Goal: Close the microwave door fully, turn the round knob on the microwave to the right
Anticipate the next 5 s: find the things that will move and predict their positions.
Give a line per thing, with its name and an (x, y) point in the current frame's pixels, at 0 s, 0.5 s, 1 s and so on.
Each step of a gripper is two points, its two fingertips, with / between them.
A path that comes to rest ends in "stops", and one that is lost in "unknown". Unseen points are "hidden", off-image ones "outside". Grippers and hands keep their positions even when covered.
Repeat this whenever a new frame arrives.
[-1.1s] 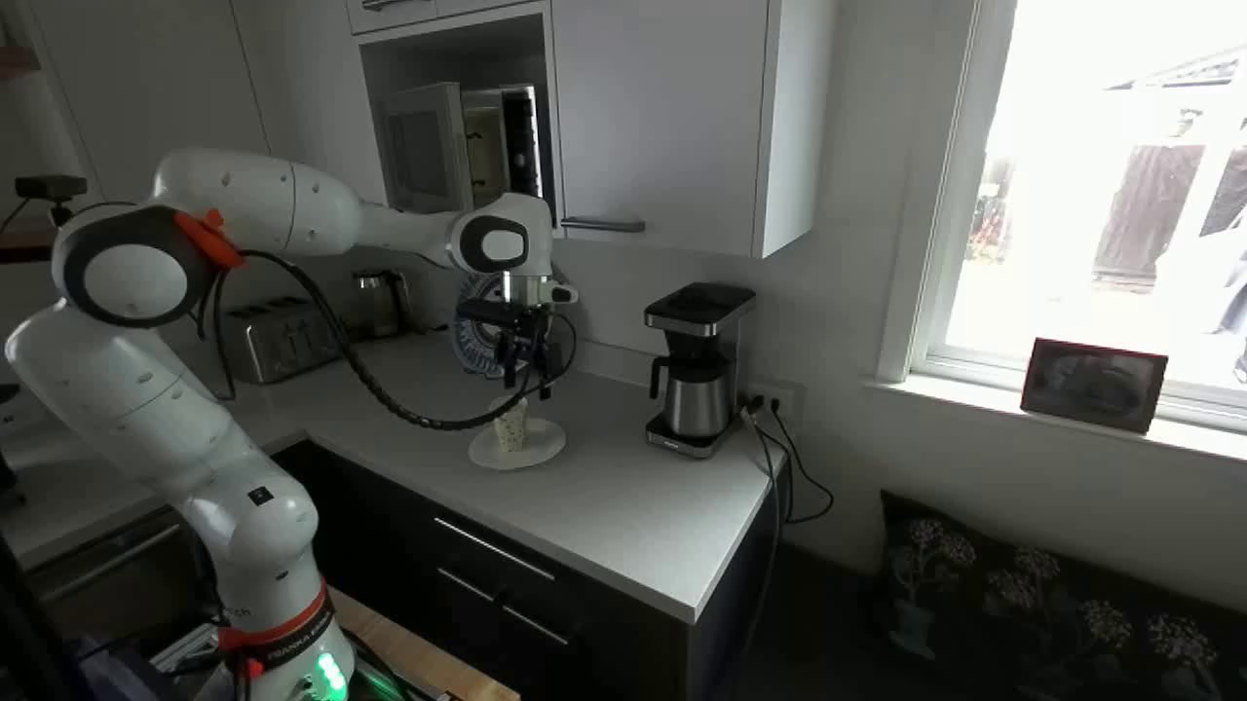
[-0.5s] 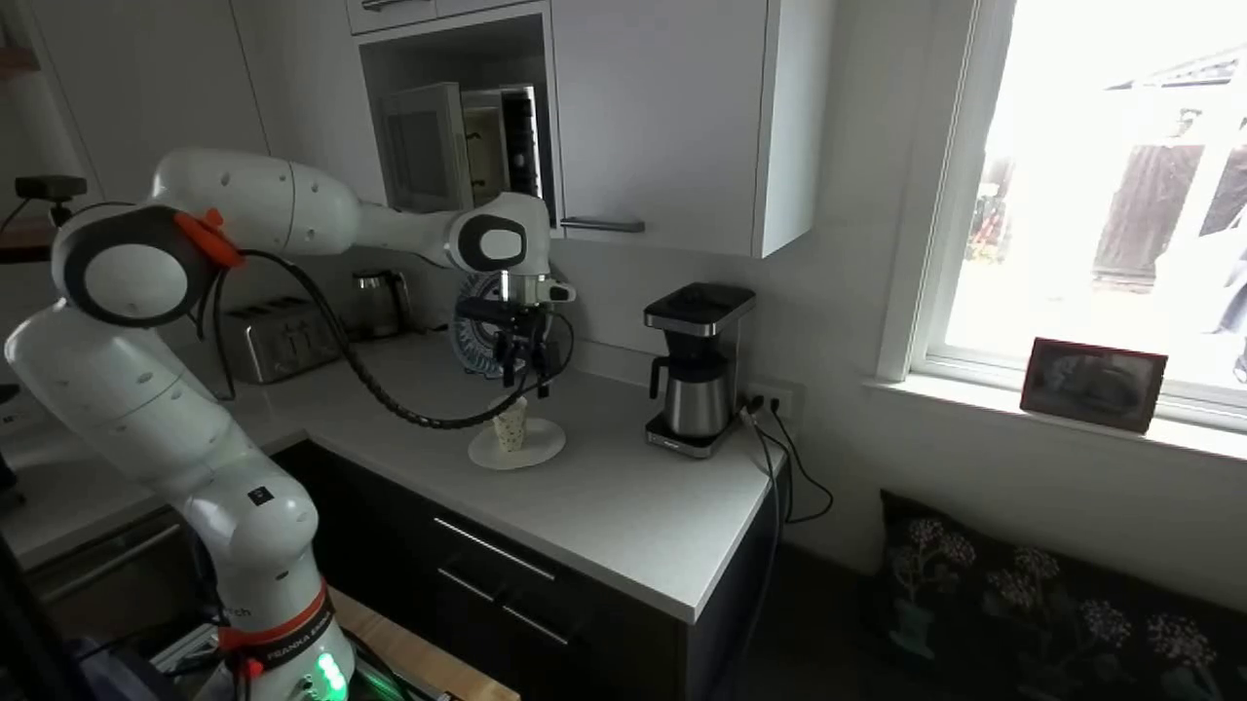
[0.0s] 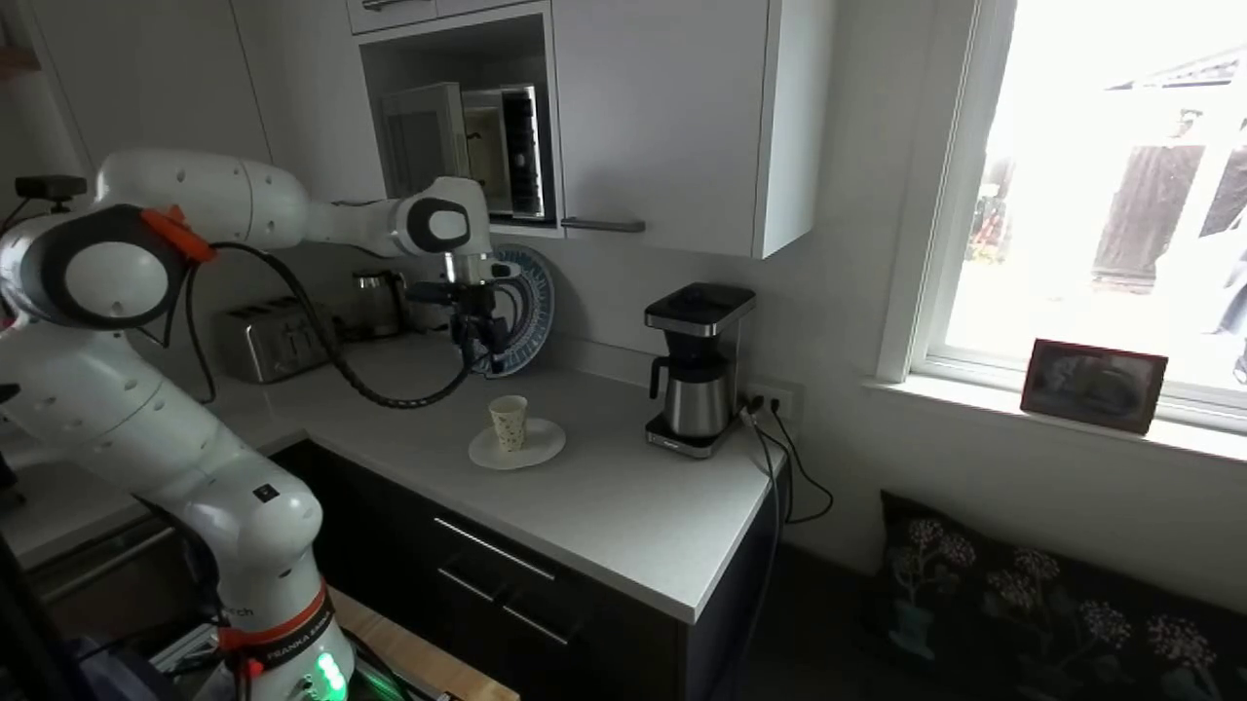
gripper: (500, 374)/(473, 369) (463, 364)/(440, 361) (468, 361)/(444, 362) (440, 306)/(417, 310) (426, 259)/(403, 269) (428, 248)/(405, 257) (439, 198)/(415, 203) (454, 187)/(432, 190) (471, 181)/(449, 183) (483, 181)/(460, 182) (487, 178)/(465, 178)

